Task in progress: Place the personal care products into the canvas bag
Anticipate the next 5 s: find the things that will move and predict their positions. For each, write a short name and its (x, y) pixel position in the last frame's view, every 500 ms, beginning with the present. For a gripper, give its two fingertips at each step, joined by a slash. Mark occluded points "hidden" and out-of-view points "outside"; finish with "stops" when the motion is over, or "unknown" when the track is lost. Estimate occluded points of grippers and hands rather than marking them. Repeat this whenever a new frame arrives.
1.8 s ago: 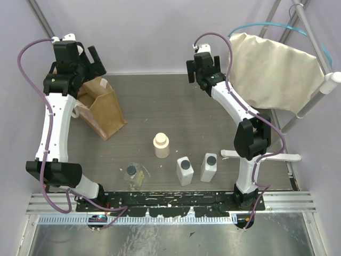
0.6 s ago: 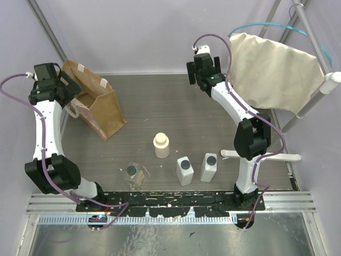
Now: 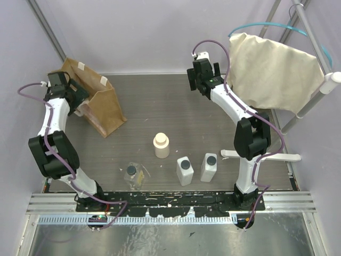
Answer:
brown canvas bag: (92, 98) (109, 95) (123, 99) (137, 102) (149, 105) stops
white bottle with dark cap: (209, 167) (209, 167) (209, 167) (209, 167) (209, 167) (209, 167) (208, 168) (209, 161) hidden (173, 62) (162, 72)
robot's left gripper: (75, 109)/(87, 96) (105, 107)/(118, 97) (131, 117)/(146, 111) (134, 125)/(149, 122) (130, 93)/(147, 90) (112, 83)/(129, 78) (115, 79)/(132, 73) (117, 82)/(133, 76) (110, 84)/(127, 77) (106, 90)/(123, 82) (106, 95)/(123, 87)
robot's right gripper: (197, 84)/(215, 80) (198, 84)/(215, 81) (197, 82)/(215, 78) (199, 90)/(217, 87) (201, 99)/(220, 97) (202, 141)/(222, 142) (195, 165)/(215, 167) (203, 167)/(214, 168) (205, 108)/(217, 108) (179, 73)/(190, 69) (160, 69)/(170, 64)

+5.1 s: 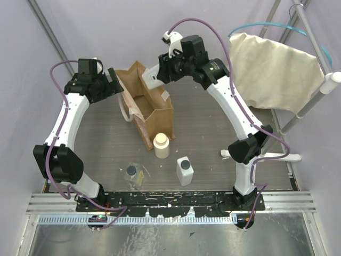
white bottle with dark cap: (157, 75) (155, 93) (154, 102) hidden hidden hidden (156, 113) stops
robot's right gripper: (157, 77)/(165, 72) (149, 98)/(157, 93) (154, 106)/(162, 101) (157, 112)/(164, 107) (157, 115)/(164, 110) (153, 114)/(166, 104) (154, 97)/(169, 86) (171, 132)/(188, 121) (175, 162)/(192, 152) (179, 166)/(192, 159) (181, 165)/(191, 160)

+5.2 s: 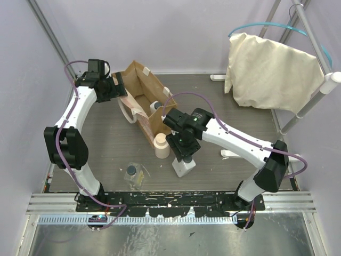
white bottle with dark cap: (184, 165) (182, 162) (182, 162) (183, 154) (177, 121) (159, 92) (154, 99) (152, 110) hidden hidden hidden
robot's right gripper: (179, 160)/(189, 155) (177, 159)/(186, 153) (177, 164)/(188, 157) (180, 161)/(189, 155) (178, 122)/(187, 118) (157, 89)/(164, 84) (154, 98)/(161, 94) (150, 113)/(158, 106) (154, 121)/(161, 114) (154, 125)/(160, 119) (152, 126)/(160, 118)

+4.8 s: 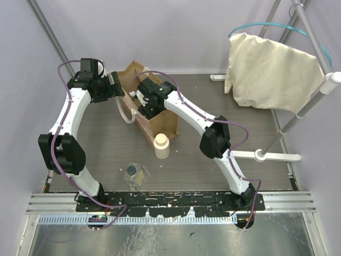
cream round bottle: (161, 146) (161, 146) (161, 146) (161, 146) (161, 146) (161, 146) (162, 146) (163, 147) (171, 141) (174, 128) (179, 123)
robot's right gripper: (153, 126)/(159, 119) (147, 120)/(160, 108) (160, 110)/(177, 97) (165, 144)/(180, 131) (160, 147)/(173, 134) (155, 148)/(168, 135) (152, 147)/(163, 134) (155, 147)/(165, 137) (166, 144)/(177, 133) (166, 128)/(179, 118) (168, 121)/(181, 113)

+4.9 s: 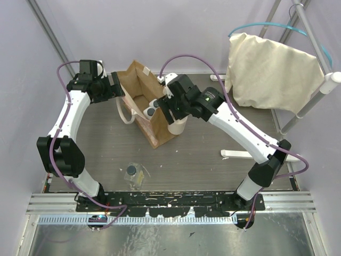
cream round bottle: (178, 121) (189, 139) (195, 153) (195, 154) (194, 154) (194, 154) (194, 153) (183, 119) (159, 85) (150, 85) (147, 89)
robot's right gripper: (167, 118)/(181, 109) (180, 136)/(193, 129) (187, 152)/(201, 146) (186, 152)/(201, 145) (186, 153)/(202, 145) (188, 159)/(203, 151) (189, 159)/(202, 152) (181, 121)/(195, 115) (157, 83)/(170, 74) (148, 95)/(159, 88) (144, 92)/(155, 84)

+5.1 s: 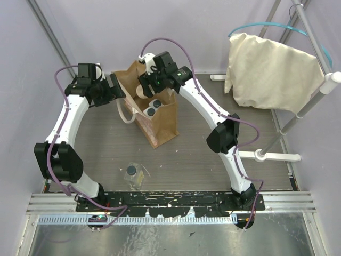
cream round bottle: (146, 89) (148, 94) hidden hidden hidden (149, 102) stops
robot's left gripper: (109, 102)/(125, 95) (110, 104)/(125, 97) (110, 104)/(125, 97) (110, 104)/(126, 97) (112, 103)/(127, 96) (112, 102)/(127, 95) (112, 102)/(127, 95) (108, 90)/(123, 83) (122, 124)/(139, 123) (123, 159)/(141, 168) (121, 166)/(140, 173)
robot's right gripper: (144, 94)/(155, 86) (148, 99)/(158, 89) (154, 108)/(163, 98) (152, 109)/(161, 99) (151, 107)/(161, 97) (149, 101)/(160, 91) (147, 97)/(159, 87) (155, 56)/(171, 45) (158, 86)/(171, 77) (160, 87)/(174, 78) (161, 88)/(175, 79)

